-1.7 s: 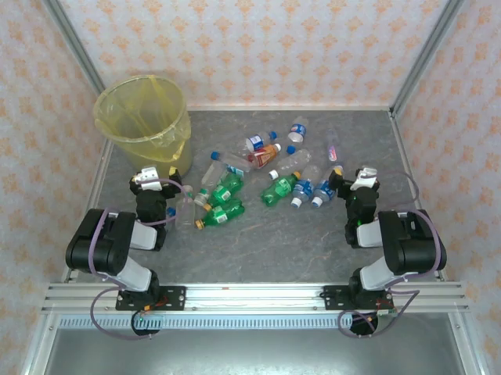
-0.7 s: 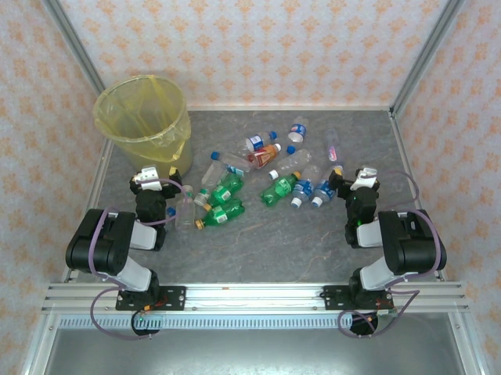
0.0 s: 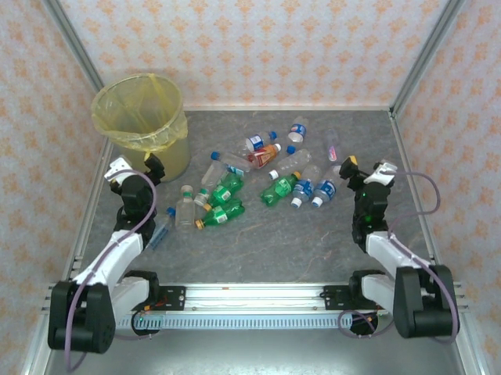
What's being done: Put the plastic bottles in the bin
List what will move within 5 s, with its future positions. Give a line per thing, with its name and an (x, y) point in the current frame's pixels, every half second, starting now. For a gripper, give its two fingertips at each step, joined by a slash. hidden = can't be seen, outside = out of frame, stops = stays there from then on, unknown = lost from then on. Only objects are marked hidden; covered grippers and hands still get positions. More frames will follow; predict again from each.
clear bottle with blue cap: (159, 230) (158, 230) (158, 230) (158, 230) (158, 230) (161, 228) (169, 229) (169, 229) (172, 231) (173, 229) (171, 226)
green bottle with yellow cap: (222, 213) (222, 213) (222, 213) (222, 213) (222, 213) (222, 213) (222, 213) (222, 213) (227, 213) (231, 210) (232, 209)
left gripper: (116, 175)/(149, 155) (120, 181)/(152, 162) (123, 189)/(155, 172) (125, 205)/(153, 195) (127, 219)/(152, 205) (138, 223)/(161, 205) (153, 225)/(175, 206) (155, 230)/(176, 214) (165, 238)/(186, 222) (167, 239)/(189, 223) (164, 236)/(184, 221)
right gripper: (352, 157)/(381, 166) (352, 143)/(382, 159) (344, 131)/(374, 152) (305, 127)/(337, 142) (279, 139)/(310, 143) (274, 136)/(306, 141) (268, 137)/(299, 141) stops

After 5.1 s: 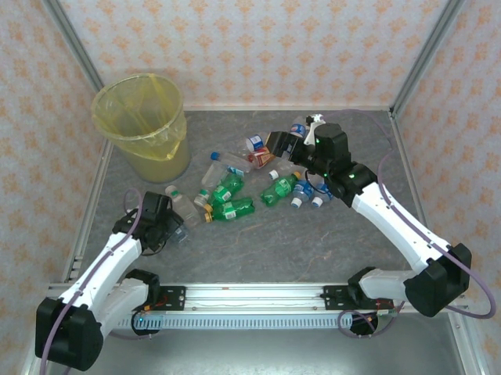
clear bottle with blue cap: (171, 226) (168, 227) (168, 228) (176, 214) (184, 200) (192, 163) (167, 120) (147, 107) (146, 108) (144, 110) hidden
left gripper: (163, 236)/(182, 220) (166, 236)/(186, 219) (168, 237)/(186, 220) (173, 223)/(191, 209) (178, 209)/(195, 197) (186, 174)/(205, 164) (163, 134)/(182, 122) (146, 120)/(163, 107) (146, 120)/(163, 106) (146, 120)/(164, 106) (135, 125)/(158, 110)
right gripper: (268, 138)/(298, 141) (267, 138)/(297, 142) (267, 138)/(297, 142) (265, 139)/(295, 143) (262, 140)/(292, 143) (262, 141)/(292, 143) (252, 143)/(283, 144) (243, 145)/(274, 144) (239, 145)/(270, 144) (234, 146)/(265, 144) (232, 147)/(262, 145)

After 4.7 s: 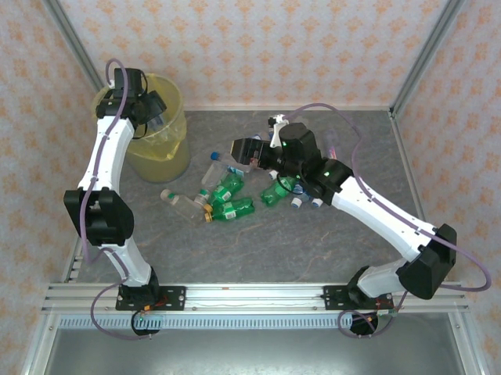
clear bottle with white cap: (184, 205) (184, 205) (184, 205) (184, 205) (184, 205) (184, 205) (184, 205) (185, 206) (185, 205) (186, 202) (195, 188)
left gripper: (146, 120)/(164, 105) (128, 128)/(153, 112) (110, 135)/(143, 120) (132, 177)/(161, 162) (168, 215)/(195, 201) (179, 217)/(204, 201) (179, 218)/(204, 203) (181, 216)/(198, 206) (181, 214)/(198, 205) (181, 209)/(197, 203) (191, 203)/(211, 198)
right gripper: (233, 146)/(263, 144) (232, 148)/(262, 145) (231, 150)/(261, 147) (228, 154)/(258, 149) (229, 156)/(258, 151) (235, 158)/(265, 148) stops

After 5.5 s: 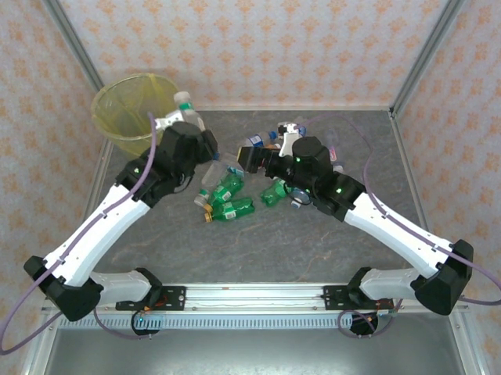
clear bottle with white cap: (195, 126) (161, 114) (135, 104) hidden hidden hidden hidden hidden hidden hidden hidden
left gripper: (193, 145)/(214, 138) (162, 132)/(180, 123) (134, 121)/(154, 109) (128, 122)/(163, 105) (154, 137)/(191, 129) (188, 189)/(219, 181) (203, 204)/(232, 200) (219, 200)/(242, 213) (225, 204)/(247, 220) (228, 207)/(249, 218) (231, 208)/(249, 215)
right gripper: (240, 153)/(270, 147) (224, 159)/(255, 152) (212, 164)/(243, 156) (214, 163)/(246, 156) (228, 167)/(259, 158) (248, 171)/(280, 165) (253, 177)/(283, 171) (251, 177)/(282, 172) (251, 177)/(282, 172) (253, 178)/(283, 173) (256, 179)/(287, 173)

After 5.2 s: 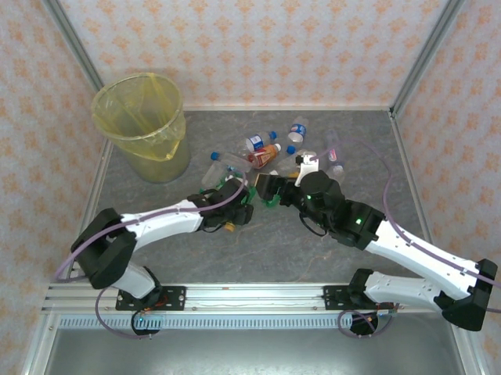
green bottle with yellow cap: (240, 205) (227, 151) (163, 92) (137, 99) (139, 100) (144, 120) hidden hidden (144, 139) stops
left gripper: (232, 208)/(250, 213) (218, 161)/(240, 162) (156, 105)/(179, 99) (135, 112)/(154, 102) (137, 113)/(157, 104) (131, 116)/(162, 99) (139, 107)/(174, 93) (163, 138)/(196, 131) (191, 180)/(221, 180) (202, 190)/(228, 195) (209, 193)/(232, 202)
right gripper: (258, 179)/(289, 173) (257, 168)/(288, 165) (238, 162)/(267, 156) (225, 156)/(254, 149) (224, 156)/(254, 149) (225, 156)/(255, 149) (229, 151)/(260, 147) (240, 150)/(271, 148) (253, 149)/(283, 151) (257, 151)/(287, 153) (259, 152)/(289, 155)

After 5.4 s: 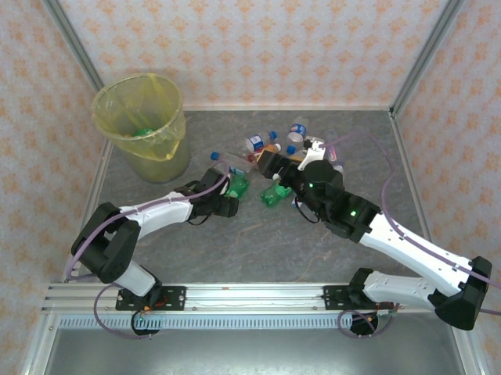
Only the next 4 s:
green bottle with yellow cap: (232, 193) (232, 194) (232, 195) (230, 178) (225, 150) (160, 89) (137, 87) (144, 112) hidden
left gripper: (214, 195)/(236, 208) (216, 199)/(235, 210) (218, 204)/(234, 213) (217, 194)/(232, 200) (213, 173)/(231, 176) (159, 122)/(179, 117) (141, 120)/(159, 112) (130, 122)/(157, 107) (134, 122)/(169, 106)
right gripper: (261, 154)/(290, 157) (261, 154)/(290, 157) (261, 154)/(290, 157) (258, 155)/(287, 157) (253, 158)/(282, 158) (238, 162)/(265, 158) (236, 163)/(262, 158) stops

